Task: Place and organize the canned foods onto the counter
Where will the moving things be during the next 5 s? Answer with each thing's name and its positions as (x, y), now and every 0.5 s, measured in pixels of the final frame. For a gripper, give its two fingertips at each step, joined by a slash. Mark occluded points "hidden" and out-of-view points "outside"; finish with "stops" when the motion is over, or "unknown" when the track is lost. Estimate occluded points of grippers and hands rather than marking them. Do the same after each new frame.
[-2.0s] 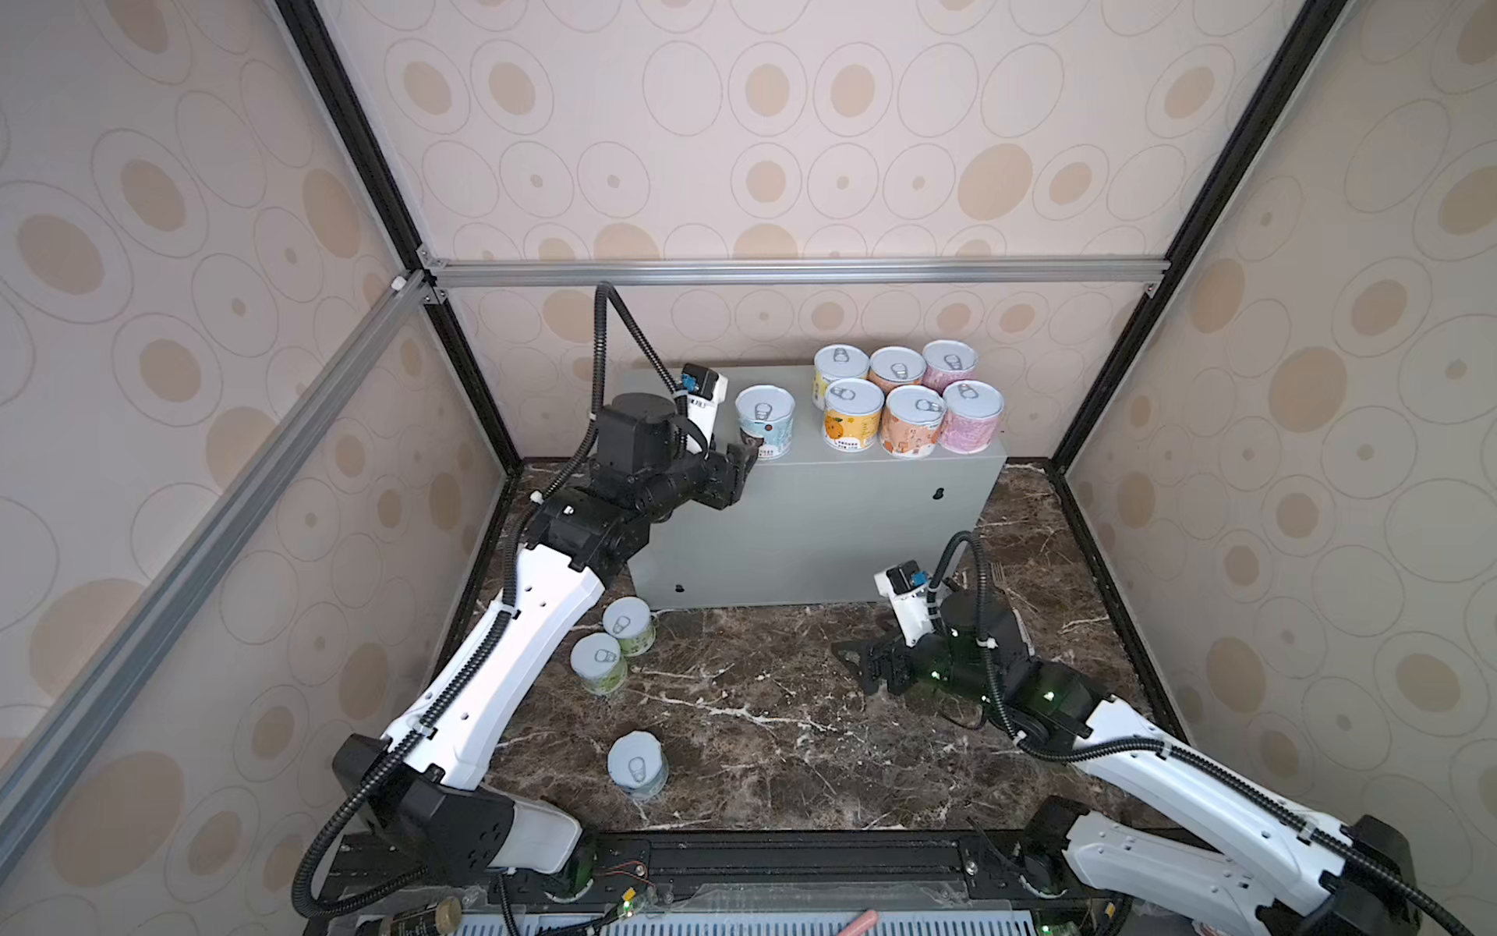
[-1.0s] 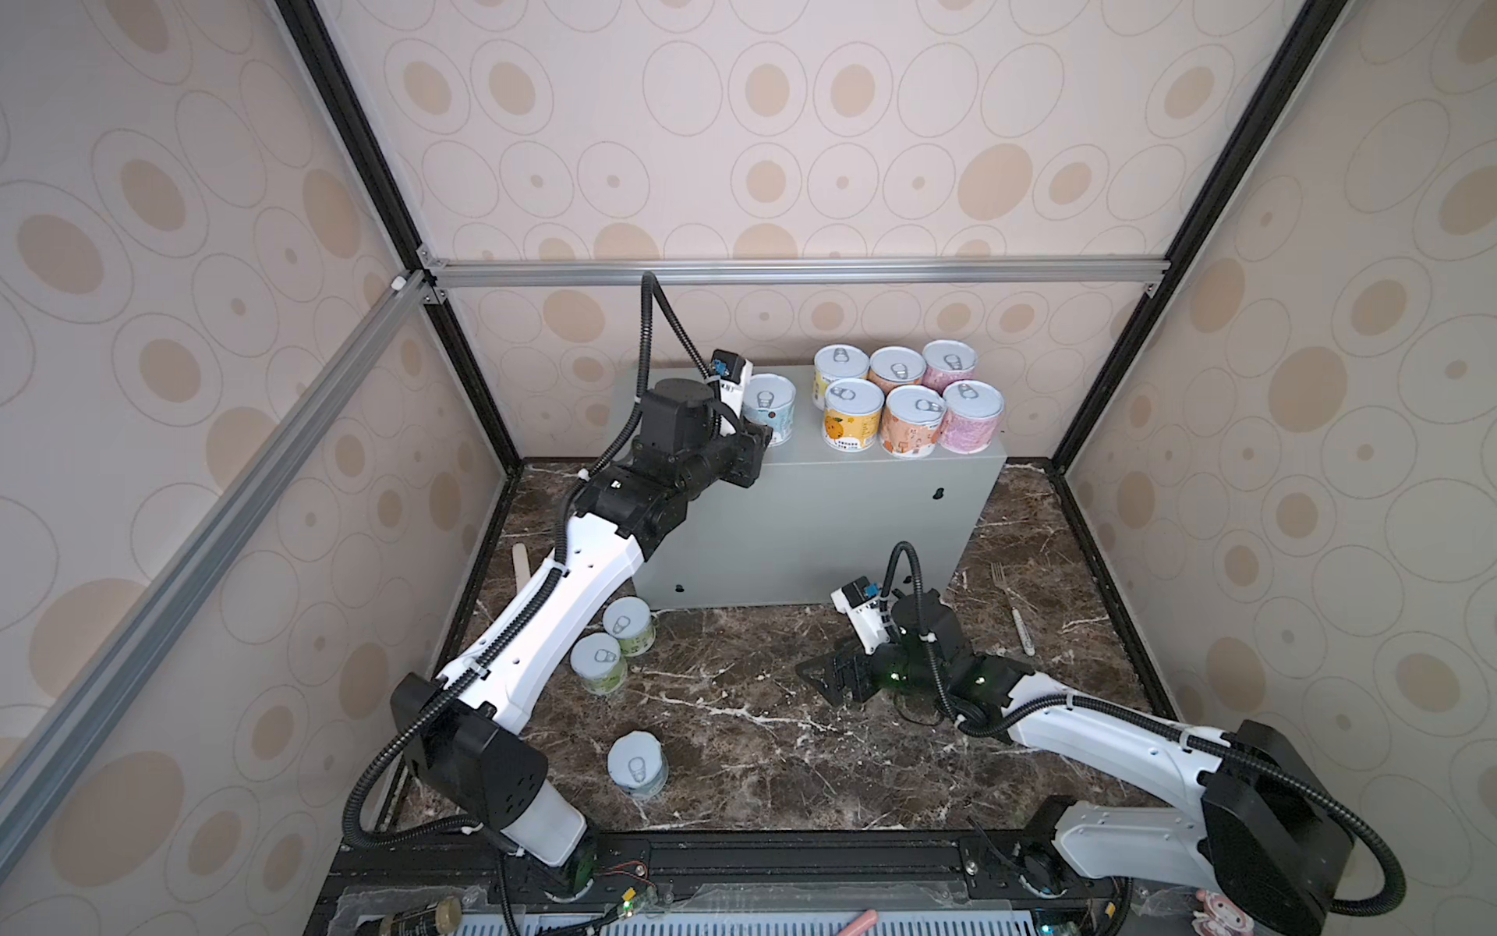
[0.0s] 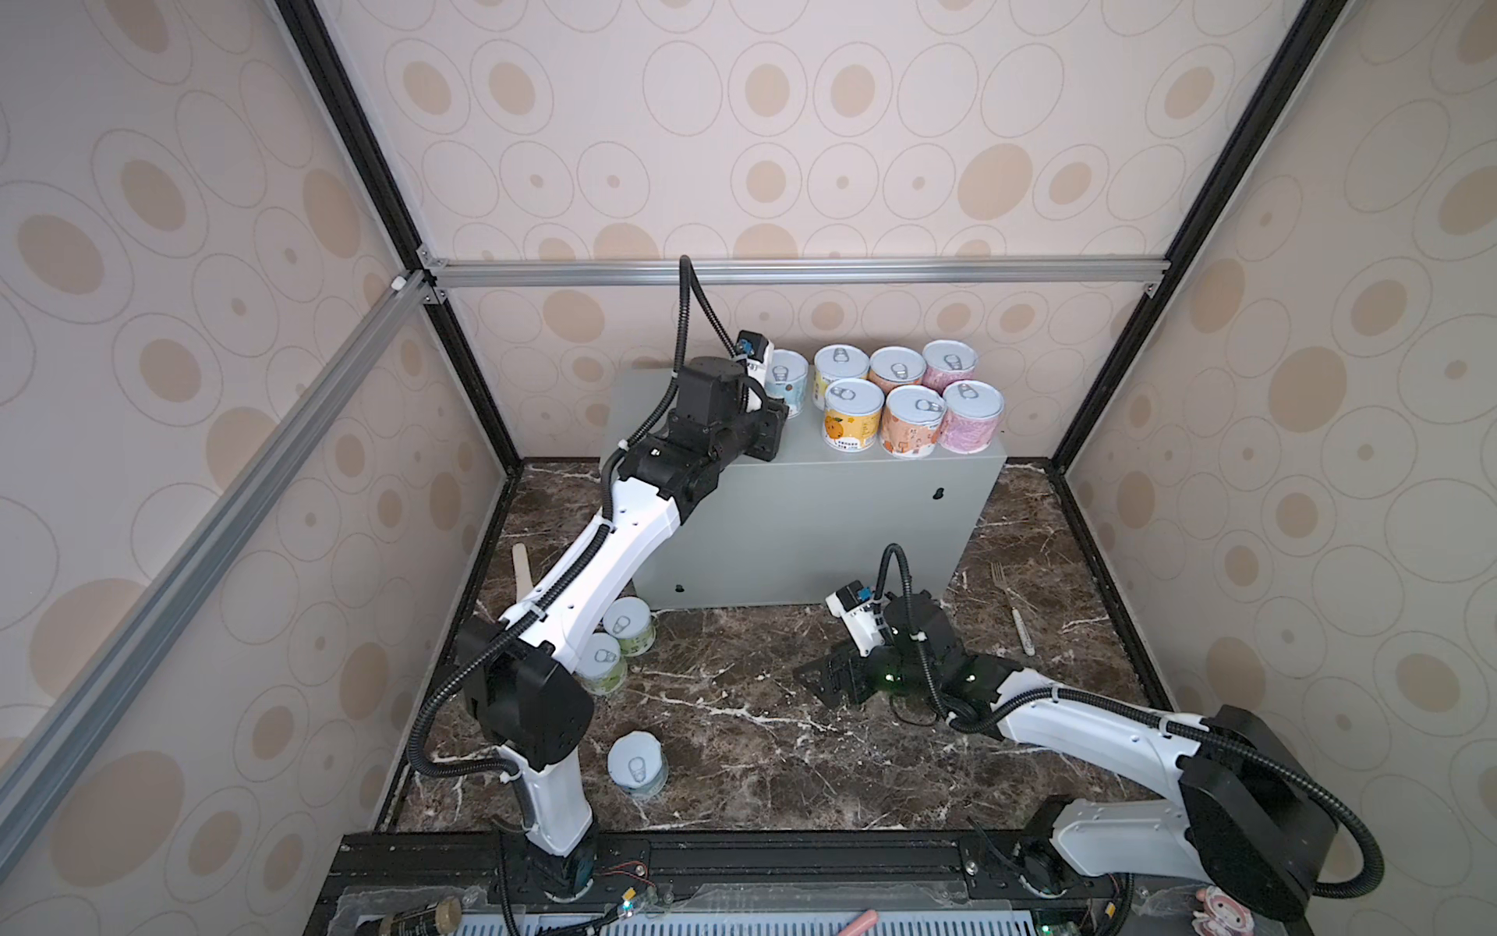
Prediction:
robot's left gripper: (757, 401)/(789, 411) (765, 395)/(796, 404) (759, 391)/(796, 402) (716, 392)/(773, 409) (644, 467)/(717, 482) (591, 542)/(665, 542) (578, 568)/(651, 564) stops
robot's right gripper: (793, 672)/(829, 648) (793, 674)/(828, 650) (793, 674)/(829, 650) (768, 700)/(804, 661) (719, 755)/(750, 699) (651, 808)/(678, 743) (621, 801)/(650, 737) (604, 796)/(634, 734) (603, 790)/(634, 731) (605, 780)/(628, 734) (616, 779)/(640, 735)

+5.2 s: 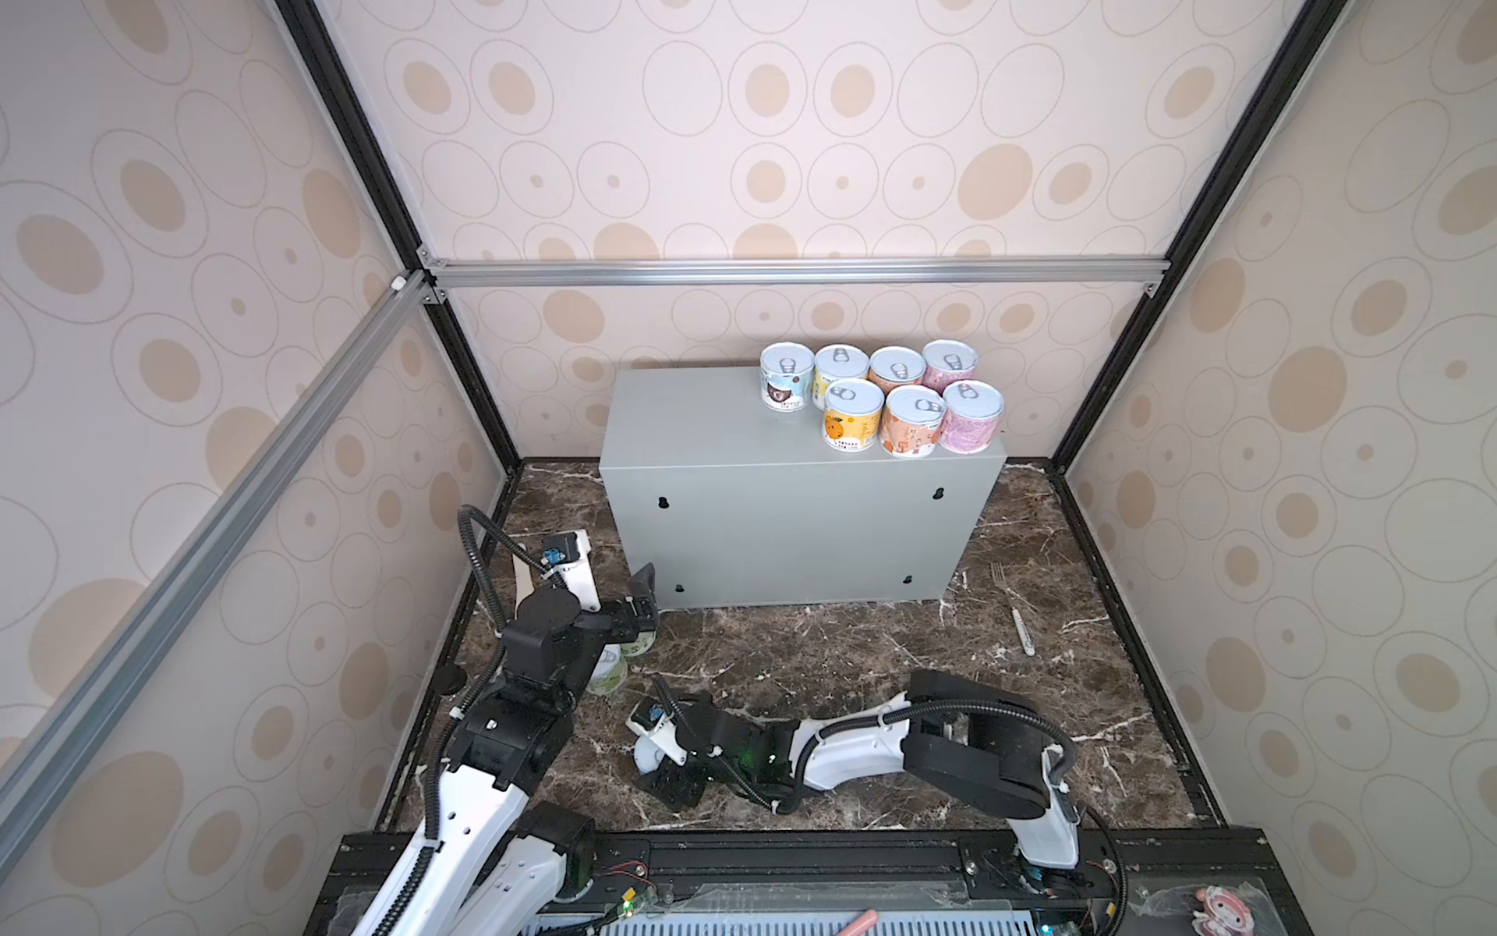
light blue can: (660, 758) (698, 738) (751, 709) (812, 676) (858, 641) (829, 591) (798, 535) (767, 480) (767, 456) (767, 433) (770, 424)
robot's left gripper: (583, 574)/(650, 567) (583, 552)/(651, 546) (577, 525)/(648, 519) (592, 502)/(662, 498) (604, 489)/(674, 487) (607, 484)/(677, 483) (607, 491)/(676, 490) (609, 501)/(676, 501) (618, 507)/(684, 510) stops
robot's right gripper: (630, 781)/(654, 736) (665, 759)/(694, 715) (714, 721)/(751, 679) (781, 695)/(824, 653) (818, 661)/(865, 618) (786, 631)/(832, 588) (758, 554)/(806, 519) (731, 496)/(777, 466) (726, 460)/(772, 430) (736, 422)/(783, 399) (731, 419)/(777, 400)

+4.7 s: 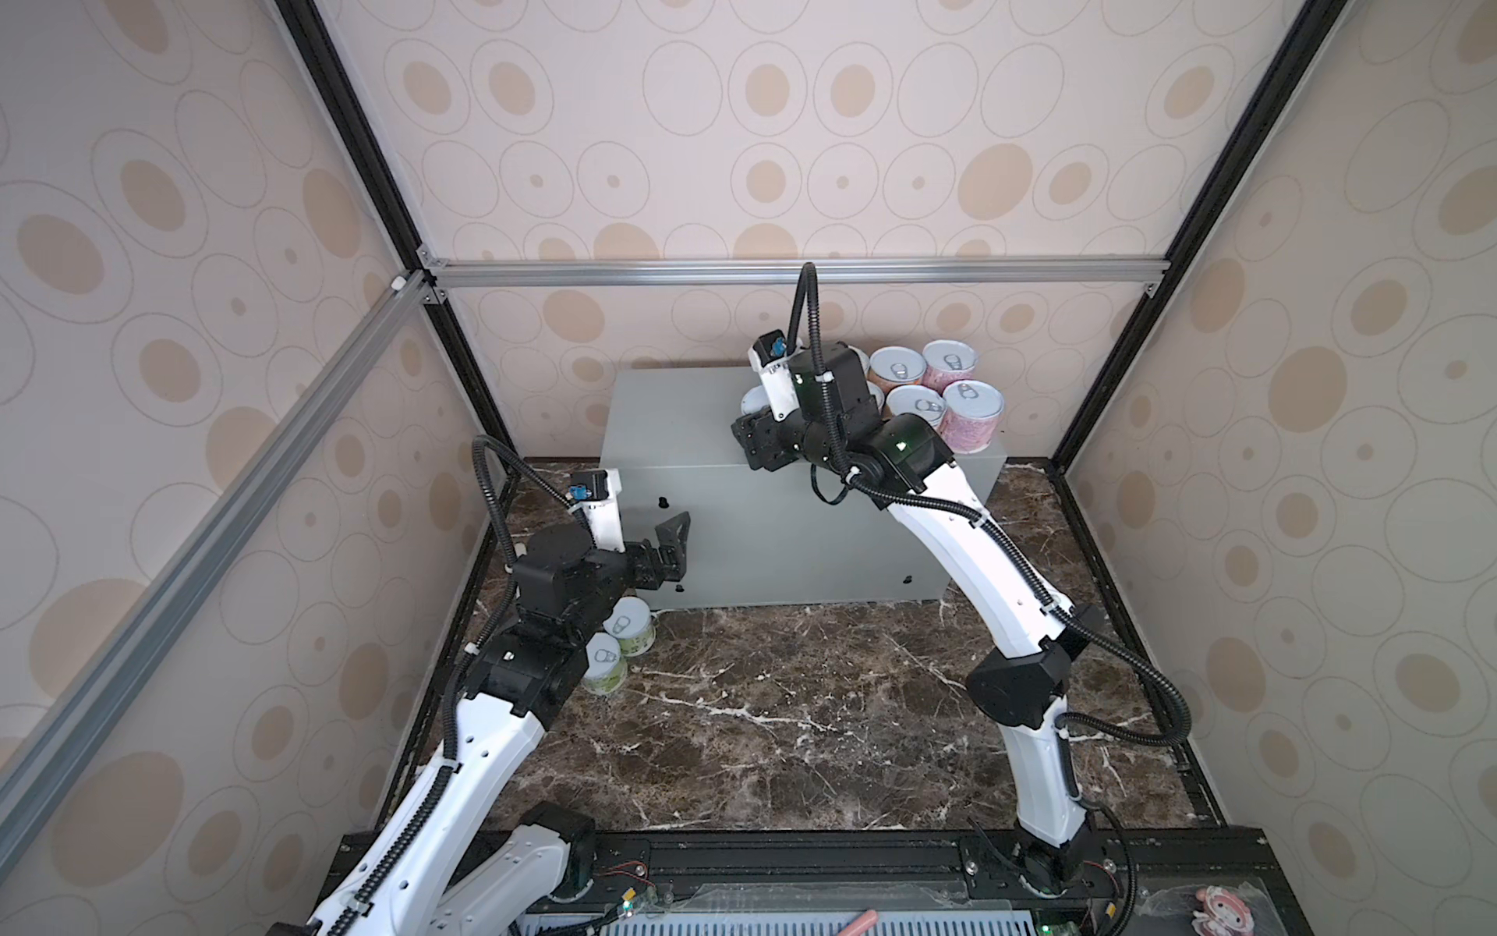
light blue can: (767, 424) (771, 424) (772, 424) (772, 424) (772, 424) (772, 424) (772, 424) (772, 424) (787, 416) stops
robot's left gripper: (621, 514)/(686, 517) (624, 514)/(688, 518) (624, 513)/(688, 517) (628, 506)/(691, 511) (653, 471)/(699, 479) (680, 437)/(717, 446) (721, 438)/(757, 449) (742, 433)/(777, 445) (761, 427)/(793, 439) (775, 423)/(807, 435) (762, 420)/(811, 439)
robot's right gripper: (733, 421)/(779, 401) (730, 416)/(781, 395) (722, 409)/(780, 386) (738, 378)/(802, 352) (786, 457)/(847, 420) (816, 620)/(858, 579) (800, 646)/(838, 613) stops

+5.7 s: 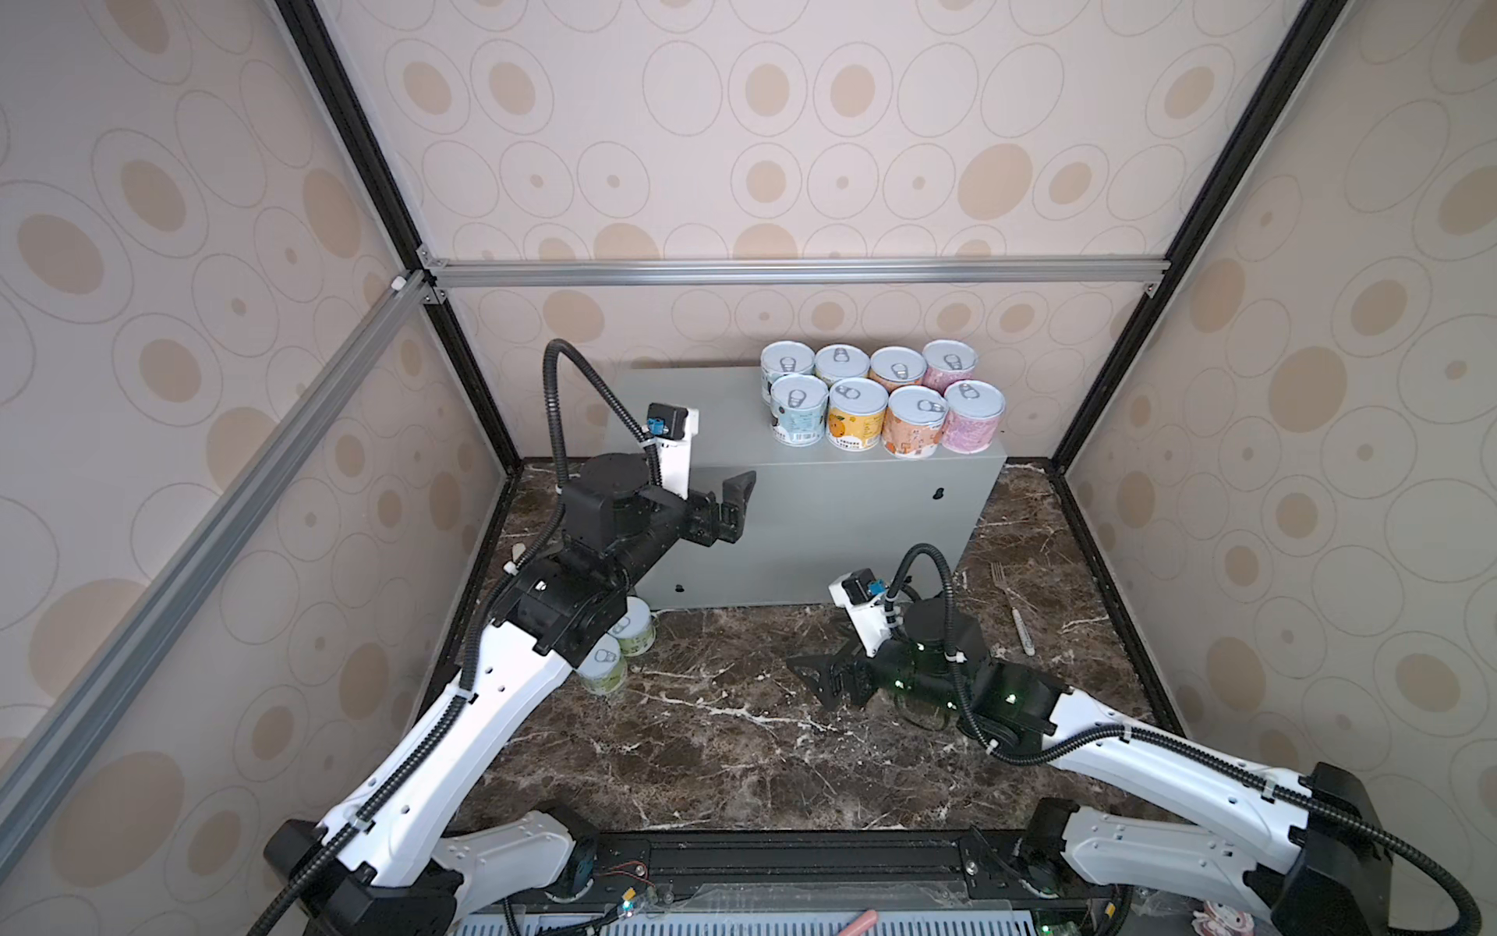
robot's left gripper: (684, 457)/(754, 477) (610, 541)/(683, 541) (578, 614)/(644, 591) (553, 670)/(613, 635) (567, 681)/(622, 645) (568, 685)/(623, 649) (556, 697)/(604, 652) (550, 701)/(597, 657) (548, 703)/(592, 661) (554, 693)/(590, 658) (555, 687)/(592, 654)
robot's right gripper: (786, 663)/(826, 623) (750, 686)/(790, 640) (741, 695)/(781, 649) stops

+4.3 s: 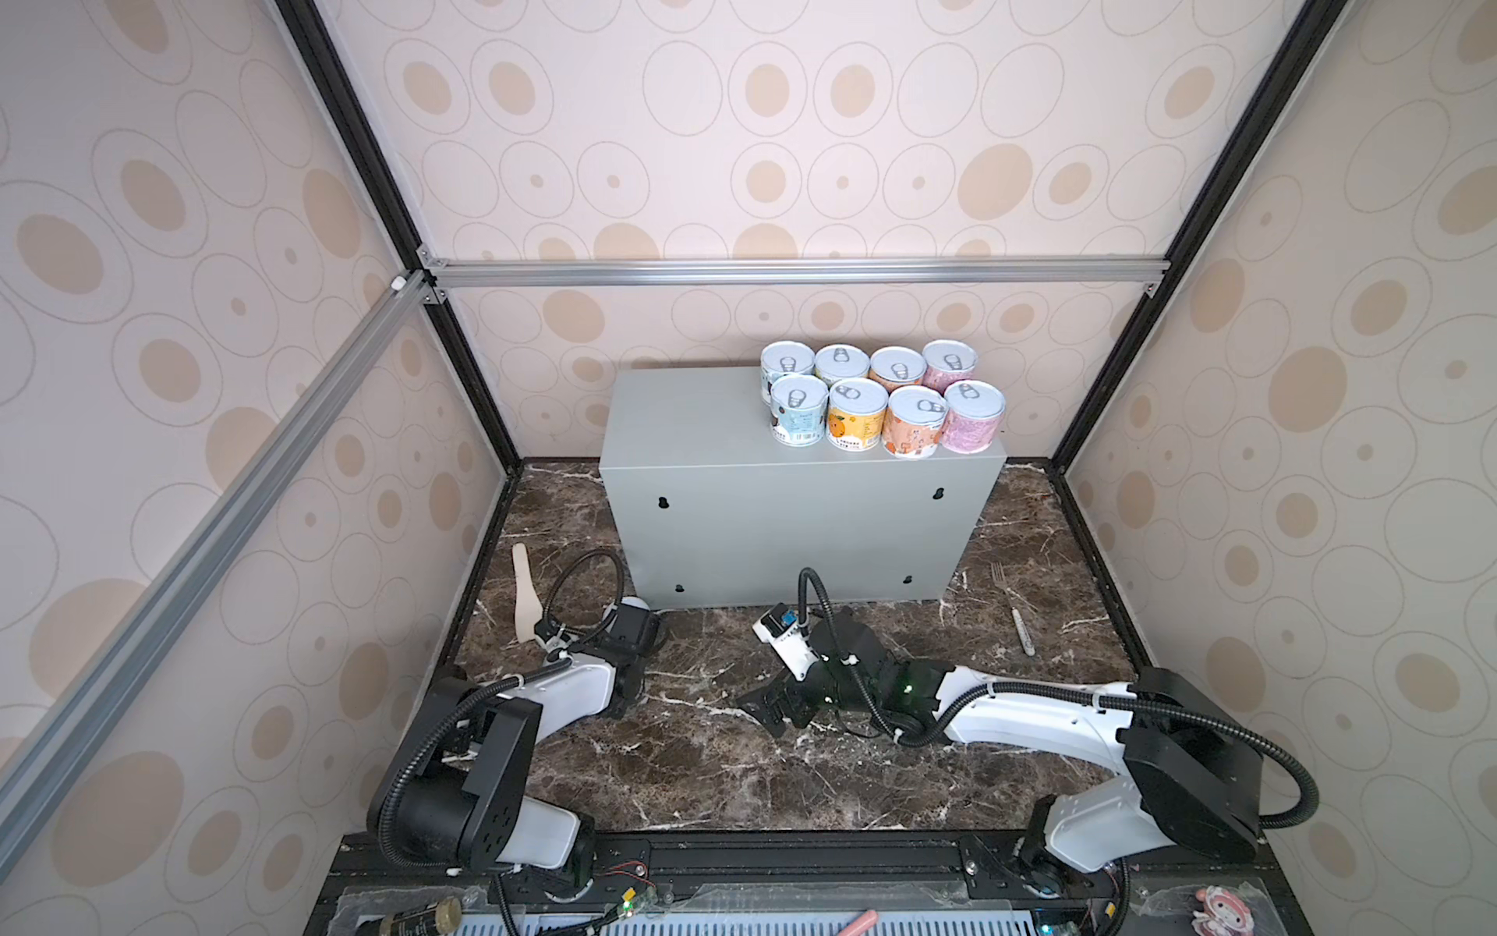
green can: hidden hidden hidden hidden (578, 587) (580, 545) (594, 489) (628, 419) (651, 392) (687, 394) (709, 402)
robot's left gripper: (551, 697)/(591, 659) (555, 692)/(591, 658) (562, 674)/(603, 645) (566, 645)/(610, 621) (560, 608)/(611, 591) (558, 557)/(615, 549) (566, 492)/(626, 489) (608, 425)/(664, 425) (628, 393)/(682, 393) (669, 398)/(720, 400) (694, 399)/(744, 405)
robot's right gripper: (735, 700)/(771, 658) (738, 702)/(775, 658) (742, 701)/(778, 657) (749, 697)/(785, 651) (786, 692)/(826, 647) (827, 691)/(875, 653) (836, 694)/(885, 657) (818, 683)/(868, 642) (797, 687)/(843, 643) (785, 696)/(829, 651) (786, 698)/(829, 654)

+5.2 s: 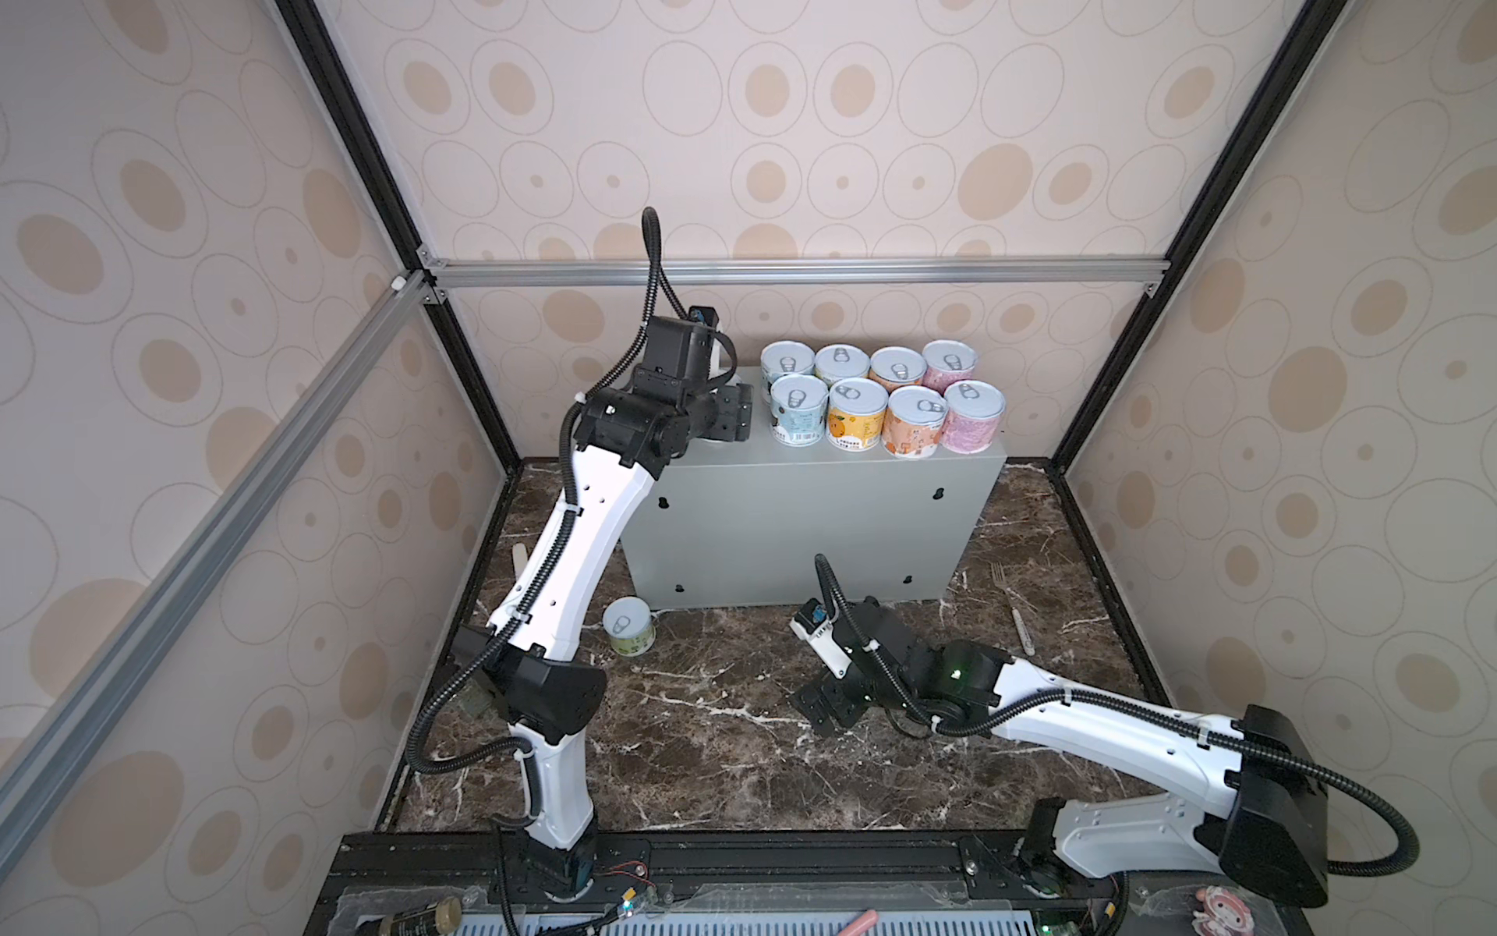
green can: (716, 405) (716, 405) (716, 405) (716, 405) (718, 403) (723, 399) (728, 393) (733, 383) stops
robot's left gripper: (689, 397)/(745, 404) (661, 378)/(734, 386) (667, 451)/(709, 458) (691, 446)/(723, 454) (697, 435)/(730, 443) (705, 420)/(734, 425) (711, 412)/(738, 416) (711, 405)/(738, 409) (708, 398)/(736, 401) (694, 391)/(733, 395) (648, 399)/(707, 402)
robot's right gripper: (786, 698)/(829, 654) (796, 693)/(842, 650) (809, 684)/(857, 642) (789, 679)/(836, 636) (772, 680)/(817, 635) (781, 684)/(825, 639) (784, 683)/(829, 639) (786, 683)/(830, 638) (784, 687)/(828, 641) (782, 682)/(826, 635) (794, 678)/(840, 631)

